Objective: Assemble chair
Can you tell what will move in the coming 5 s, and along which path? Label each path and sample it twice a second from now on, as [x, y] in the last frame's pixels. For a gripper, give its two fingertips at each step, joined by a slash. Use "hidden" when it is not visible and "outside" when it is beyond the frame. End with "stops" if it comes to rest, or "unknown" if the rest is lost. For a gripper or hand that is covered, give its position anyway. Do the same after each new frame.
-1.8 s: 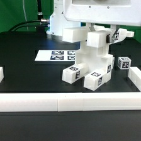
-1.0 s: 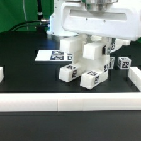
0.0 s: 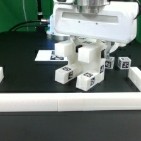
white chair backrest: [90, 47] [90, 47] [90, 47] [90, 47] [90, 47] [90, 47] [90, 47] [90, 47] [91, 47] [98, 50] [106, 55]
white chair seat with legs: [83, 68] [82, 68] [82, 68] [82, 68] [82, 68] [82, 68] [82, 68] [82, 68] [82, 68] [87, 72] [94, 78]
gripper: [80, 53]/[102, 57] [79, 38]/[105, 40] [80, 28]/[107, 27] [77, 29]/[102, 25] [75, 31]/[95, 25] [64, 34]/[81, 29] [56, 41]/[72, 35] [62, 49]/[78, 44] [64, 50]/[81, 45] [70, 55]/[88, 50] [73, 60]/[94, 55]

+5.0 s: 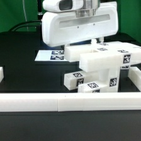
white chair backrest: [106, 55] [109, 56] [111, 56] [113, 57] [115, 57] stops
white chair seat with legs: [94, 78] [97, 80] [98, 80] [100, 81] [102, 81] stops
gripper: [73, 60]/[94, 55] [72, 62]/[94, 57] [83, 62]/[106, 58] [78, 56]/[100, 52] [91, 53]/[112, 50] [99, 56]/[121, 53] [105, 59]/[126, 56] [114, 64]/[135, 62] [114, 65]/[134, 63] [113, 64]/[132, 62] [115, 65]/[134, 63]

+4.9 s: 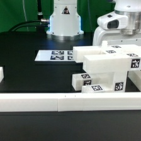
white cube nut with tags: hidden hidden hidden [122, 43] [120, 34] [121, 26] [118, 26] [120, 33] [120, 37] [122, 40] [120, 43]
gripper: [115, 65]/[134, 63] [120, 64]/[129, 63] [118, 63]/[126, 62] [116, 41]/[125, 40] [112, 38]/[122, 36] [114, 29]/[125, 27] [111, 31]/[122, 29] [111, 36]/[122, 33] [111, 41]/[121, 39] [113, 44]/[123, 41] [111, 47]/[121, 44]

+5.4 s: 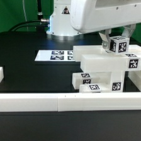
white chair backrest: [113, 57] [113, 57] [113, 57] [111, 58] [110, 59] [110, 59] [110, 59] [110, 59] [110, 59] [110, 59] [108, 59]
white chair seat with legs: [100, 81] [100, 81] [99, 81] [98, 81] [97, 82] [96, 82] [96, 82] [96, 82] [96, 82] [96, 82] [94, 82]
white cube nut with tags: [119, 45] [118, 45] [117, 45] [115, 46] [112, 47] [111, 47] [111, 47] [112, 47] [113, 47] [113, 47] [110, 47]
gripper: [110, 48]/[120, 45] [110, 48]/[120, 46] [109, 48]/[121, 46] [107, 48]/[121, 48] [108, 48]/[121, 49] [102, 48]/[129, 50] [97, 49]/[129, 49] [100, 51]/[126, 47] [106, 51]/[120, 48] [105, 51]/[117, 50] [103, 50]/[117, 51]

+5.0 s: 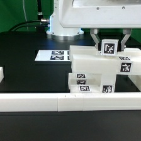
white chair backrest: [108, 59] [107, 59] [106, 60] [106, 60] [106, 60] [106, 60] [105, 60] stops
white chair seat with legs: [94, 82] [93, 82] [91, 83] [91, 83] [91, 83] [91, 83] [90, 83] stops
white cube nut with tags: [110, 47] [109, 48] [108, 49] [107, 49] [107, 49] [107, 49] [106, 49] [105, 49] [104, 49] [104, 49] [105, 49]
gripper: [103, 50]/[117, 51] [102, 50]/[113, 52] [104, 51]/[111, 52] [97, 50]/[123, 52] [91, 50]/[124, 49] [91, 50]/[122, 49] [99, 50]/[112, 49] [97, 51]/[111, 50] [98, 52]/[111, 52] [101, 52]/[110, 54] [100, 53]/[111, 55]

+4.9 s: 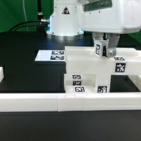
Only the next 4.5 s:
gripper: [102, 53]/[109, 55] [97, 52]/[120, 54] [89, 50]/[122, 50] [88, 50]/[120, 49] [95, 49]/[111, 49] [95, 49]/[109, 49] [98, 48]/[112, 50] [100, 49]/[109, 50] [101, 48]/[110, 51] [94, 48]/[119, 51]

